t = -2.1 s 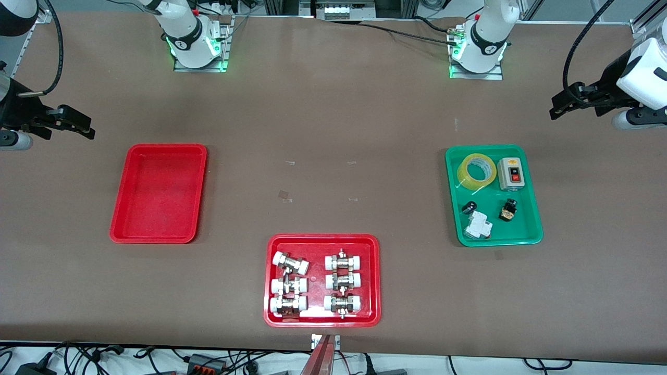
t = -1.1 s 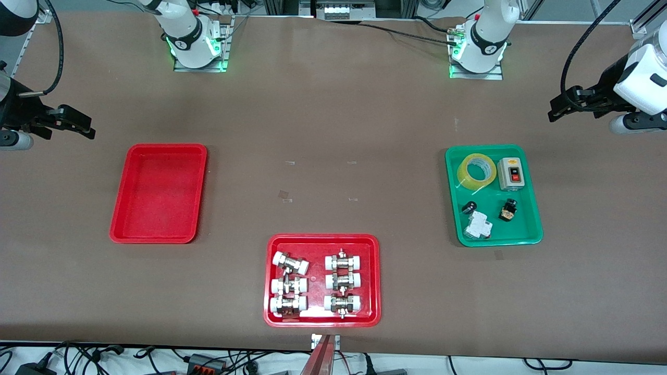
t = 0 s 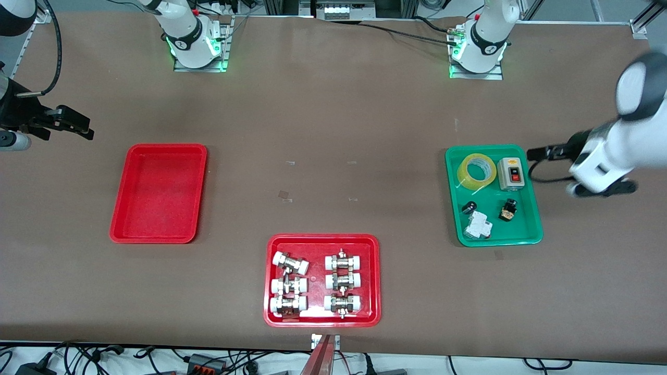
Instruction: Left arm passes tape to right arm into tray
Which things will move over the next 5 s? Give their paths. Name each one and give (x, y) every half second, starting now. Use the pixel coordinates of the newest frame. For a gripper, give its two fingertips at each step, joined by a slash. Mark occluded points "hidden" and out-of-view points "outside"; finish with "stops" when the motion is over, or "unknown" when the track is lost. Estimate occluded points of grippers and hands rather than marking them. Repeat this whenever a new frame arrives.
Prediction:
yellow tape roll: (476, 171) (476, 171) (476, 171) (476, 171) (476, 171) (476, 171) (475, 168) (473, 163) (443, 152) (412, 142) (379, 132)
robot's left gripper: (529, 156)/(564, 152) (498, 172)/(526, 169) (481, 169)/(507, 167) (476, 168)/(503, 165) (476, 167)/(502, 164) (479, 166)/(495, 164) (484, 165)/(489, 165) (487, 161)/(493, 161) (479, 157)/(486, 158) (458, 121)/(466, 122) (397, 131)/(404, 132)

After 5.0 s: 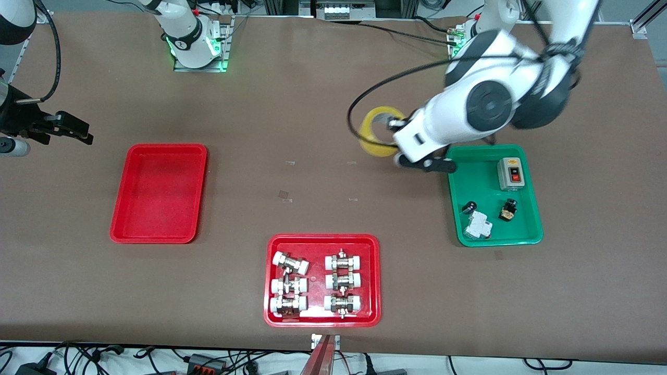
yellow tape roll: (381, 131) (324, 153) (281, 175) (272, 193) (263, 199) (250, 186) (248, 189) stops
robot's left gripper: (399, 130)/(407, 131) (337, 147)/(344, 146) (291, 164)/(296, 162) (279, 181)/(283, 177) (271, 188)/(275, 183) (260, 177)/(265, 174) (259, 179)/(264, 176) stops
robot's right gripper: (49, 140)/(89, 141) (52, 142)/(91, 142) (85, 152)/(119, 151) (124, 163)/(155, 157) (174, 176)/(194, 165) (206, 201)/(215, 183) (218, 207)/(224, 188) (227, 206)/(232, 185) (229, 206)/(234, 186) (235, 202)/(239, 188) (237, 201)/(240, 189)

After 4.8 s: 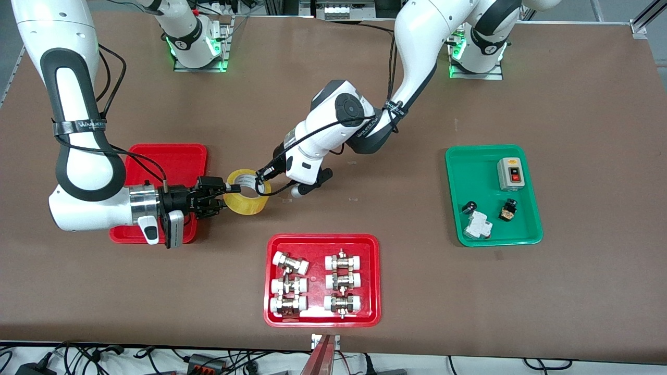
yellow tape roll: (247, 192) (247, 192) (245, 195) (226, 201) (177, 194) (166, 186) (167, 187) (164, 189) (157, 191) stops
robot's left gripper: (257, 182)/(262, 179) (253, 183)/(269, 177) (258, 182)/(285, 174) (344, 157)/(376, 151) (464, 153)/(501, 146) (549, 149)/(590, 143) (541, 130)/(582, 124) (551, 126)/(592, 120) stops
robot's right gripper: (237, 201)/(240, 189) (237, 201)/(240, 189) (238, 203)/(242, 191) (215, 212)/(219, 204) (165, 202)/(168, 198) (154, 190)/(154, 188) (158, 192)/(159, 190) (154, 193)/(156, 191) (149, 196)/(152, 192) (142, 203)/(152, 196) (128, 207)/(143, 197)

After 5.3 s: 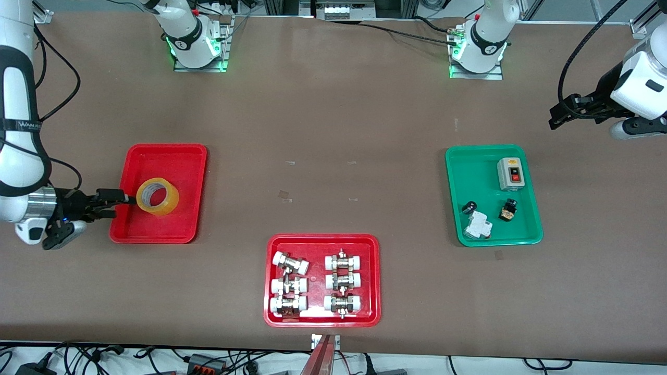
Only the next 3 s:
robot's right gripper: (115, 213)/(134, 201) (113, 196)/(140, 192) (85, 181)/(121, 182) (35, 190)/(76, 192) (34, 170)/(76, 171) (53, 145)/(92, 146) (52, 136)/(91, 137)

